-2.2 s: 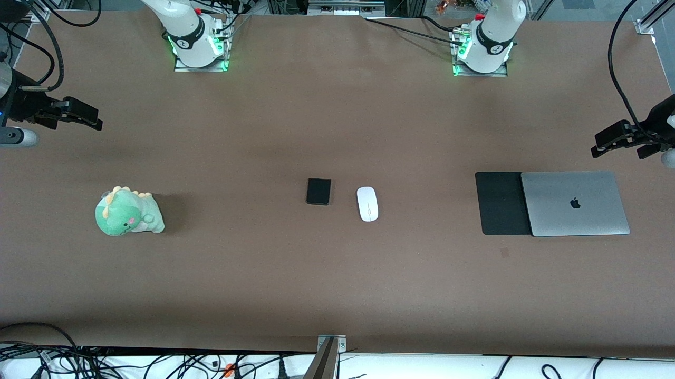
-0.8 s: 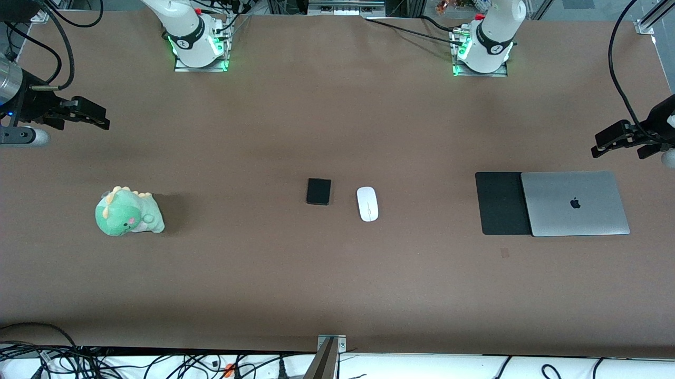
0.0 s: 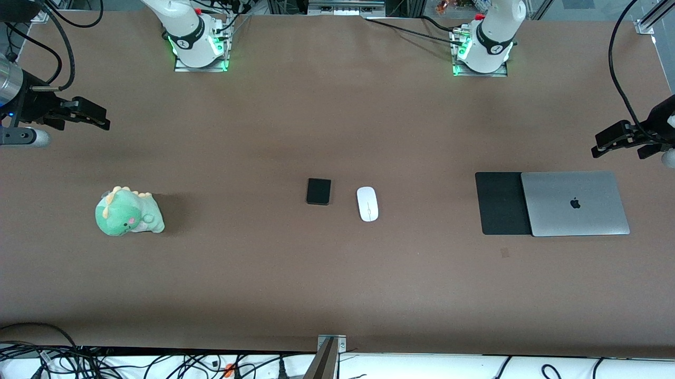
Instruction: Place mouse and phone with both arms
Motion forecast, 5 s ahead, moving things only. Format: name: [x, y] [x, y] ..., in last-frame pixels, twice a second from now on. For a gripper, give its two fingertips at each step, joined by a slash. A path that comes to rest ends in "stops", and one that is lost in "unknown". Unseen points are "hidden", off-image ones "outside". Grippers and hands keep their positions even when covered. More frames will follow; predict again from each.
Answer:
robot's left gripper: [595, 153]/[638, 154] [594, 160]/[637, 160] [593, 168]/[635, 168] [585, 161]/[625, 159] [575, 159]/[612, 158] [493, 188]/[525, 184] [400, 205]/[429, 198] [358, 198]/[386, 191] [354, 201]/[380, 195] stops

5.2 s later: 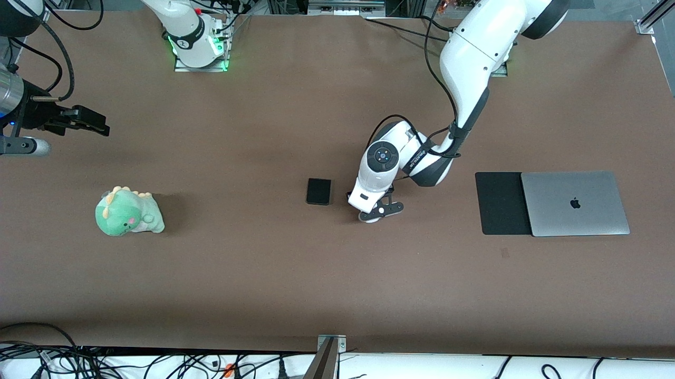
white computer mouse: [367, 203] [400, 223] [475, 232] [488, 225] [497, 216] [502, 212] stops
robot's left gripper: [358, 203]/[375, 198] [383, 220]/[401, 214] [465, 229]/[484, 224] [503, 218]/[522, 215] [493, 209]/[510, 206] [493, 210]/[520, 207] [537, 209]/[571, 208] [586, 161]/[628, 159] [599, 146]/[644, 142] [590, 143]/[634, 141] [580, 134]/[625, 133]
robot's right gripper: [66, 132]/[106, 132] [67, 132]/[107, 132] [77, 135]/[116, 135] [111, 142]/[150, 140] [162, 158]/[199, 159] [215, 175]/[248, 180] [264, 191]/[292, 200] [292, 191]/[320, 197] [298, 193]/[326, 196] [302, 193]/[329, 196] [304, 194]/[331, 196]

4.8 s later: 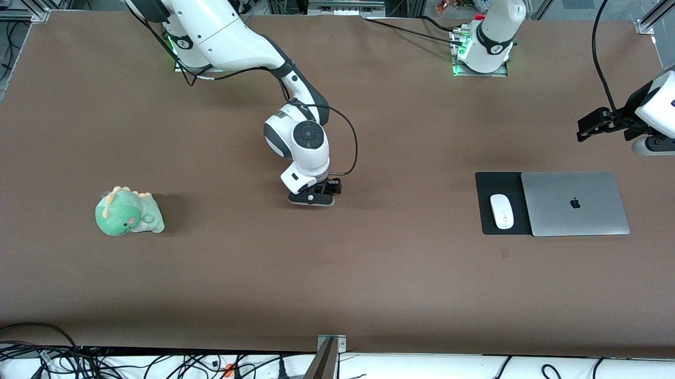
small black phone: [319, 192] [319, 192] [309, 195] [269, 210] [217, 214] [198, 206] stops
robot's left gripper: [580, 137]/[624, 136] [583, 135]/[628, 134] [587, 148]/[633, 147] [582, 150]/[626, 149] [583, 151]/[626, 150] [583, 152]/[627, 151] [585, 152]/[629, 151] [590, 152]/[634, 150] [591, 152]/[635, 150] stops
robot's right gripper: [303, 193]/[330, 195] [307, 194]/[330, 196] [301, 197]/[323, 199] [255, 210]/[279, 210] [203, 216]/[227, 216] [186, 210]/[208, 210] [184, 210]/[211, 209] [173, 207]/[201, 208] [127, 179]/[160, 181] [81, 137]/[117, 141] [48, 120]/[87, 125]

